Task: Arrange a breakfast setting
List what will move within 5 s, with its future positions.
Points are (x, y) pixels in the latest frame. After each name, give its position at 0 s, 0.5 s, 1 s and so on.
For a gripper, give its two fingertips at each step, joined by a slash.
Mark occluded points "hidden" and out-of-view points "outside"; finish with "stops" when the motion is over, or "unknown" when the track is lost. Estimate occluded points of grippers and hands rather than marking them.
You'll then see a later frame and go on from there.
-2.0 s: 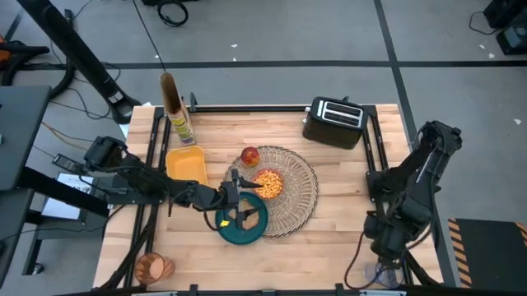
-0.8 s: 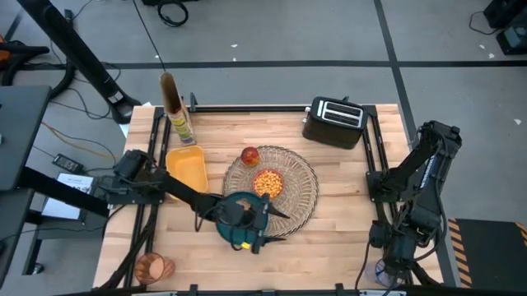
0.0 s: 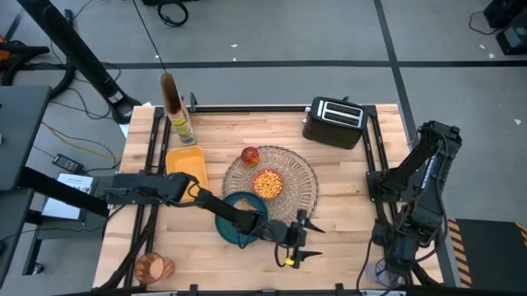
iridescent metal spoon: (385, 275) hidden hidden hidden hidden hidden hidden (389, 250) (379, 231) (351, 217) (335, 222)
clear bluish cup: (384, 275) (384, 275) (384, 275) (385, 273) (387, 270) (386, 261) (385, 257) stops
robot's left gripper: (325, 233)/(322, 253) (325, 233)/(323, 253) (325, 232)/(323, 251) (325, 231)/(323, 250) (325, 231)/(323, 250) (325, 231)/(323, 250) (324, 232)/(322, 251) (322, 236)/(319, 255) (319, 229)/(316, 247) (298, 212)/(298, 231) (275, 189)/(279, 205)
robot's right gripper: (404, 263)/(408, 251) (401, 265)/(405, 254) (396, 271)/(400, 262) (393, 268)/(394, 264) (393, 268)/(394, 266) (394, 268)/(394, 267) (397, 268)/(397, 267) (407, 248)/(408, 248) (401, 224)/(401, 224) (369, 234)/(369, 234) (338, 225)/(338, 225)

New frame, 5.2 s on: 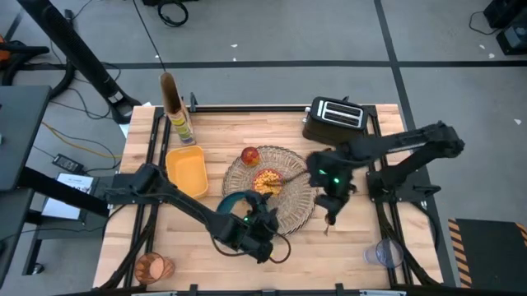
iridescent metal spoon: (328, 224) (319, 204) (310, 184) (328, 178) (324, 192) (318, 189) (312, 181) (313, 183) (313, 184) (314, 186) (303, 191)
robot's left gripper: (273, 192)/(277, 207) (268, 205)/(272, 220) (266, 197)/(272, 212) (277, 172)/(286, 186) (260, 183)/(267, 196) (257, 185)/(264, 198) (257, 185)/(265, 198) (253, 189)/(260, 203) (243, 184)/(249, 199) (242, 174)/(245, 190) (226, 183)/(224, 200)
robot's right gripper: (331, 221)/(331, 221) (300, 194)/(301, 195) (307, 179)/(308, 179) (327, 173)/(328, 172) (317, 181)/(317, 181) (306, 175)/(307, 175) (298, 164)/(301, 164) (304, 164)/(308, 161) (305, 183)/(308, 180) (306, 181)/(307, 180) (295, 179)/(296, 178)

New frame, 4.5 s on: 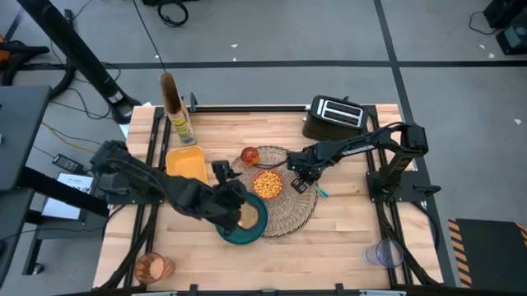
iridescent metal spoon: (314, 186) (303, 191) stops
robot's left gripper: (242, 174)/(245, 190) (226, 183)/(224, 200) (214, 209)/(208, 227) (191, 232)/(183, 250) (155, 258)/(152, 276) (152, 262)/(154, 278) (155, 259)/(158, 275) (154, 262)/(155, 279) (160, 272)/(161, 289) (155, 264)/(157, 277) (158, 265)/(160, 280)
robot's right gripper: (306, 181)/(307, 180) (295, 179)/(296, 178) (299, 187)/(300, 187) (296, 181)/(300, 181) (283, 170)/(288, 168) (285, 153)/(290, 150) (288, 153)/(292, 150) (287, 160)/(292, 156) (288, 160)/(292, 156) (287, 162)/(292, 158) (288, 171)/(292, 166)

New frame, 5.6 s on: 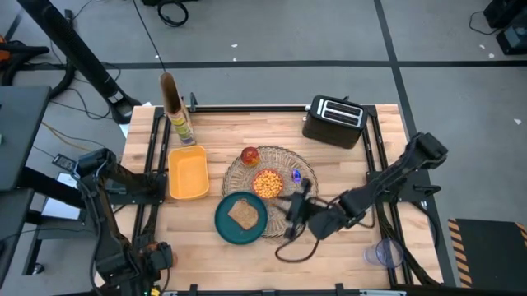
orange translucent cup: (156, 259) (162, 241) (194, 213) (231, 188) (241, 176) (251, 164) (271, 146) (284, 135) (286, 138) (285, 142) (285, 146)
robot's left gripper: (158, 268)/(158, 274) (164, 254)/(164, 255) (191, 228)/(191, 228) (218, 198)/(218, 199) (223, 193)/(222, 193) (224, 178)/(222, 184) (213, 144)/(211, 162) (222, 154)/(222, 170) (225, 158)/(225, 174) (223, 157)/(223, 173) (216, 155)/(216, 172)
robot's right gripper: (273, 202)/(275, 195) (251, 226)/(252, 216) (230, 232)/(230, 209) (223, 203)/(225, 180) (224, 203)/(222, 180) (222, 190)/(222, 169) (259, 159)/(266, 141) (273, 146)/(281, 131) (275, 150)/(282, 137) (273, 157)/(280, 141) (279, 159)/(286, 143)

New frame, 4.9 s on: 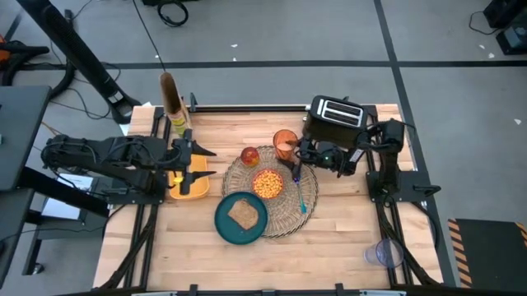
robot's left gripper: (217, 155)/(217, 171) (217, 156)/(219, 174) (215, 153)/(217, 171) (216, 159)/(217, 170) (205, 162)/(205, 162) (206, 169)/(206, 169) stops
robot's right gripper: (278, 159)/(285, 142) (285, 161)/(292, 145) (293, 167)/(299, 151) (302, 174)/(302, 165) (319, 169)/(318, 168) (325, 167)/(325, 167) (329, 166)/(329, 166) (328, 172)/(328, 172) stops

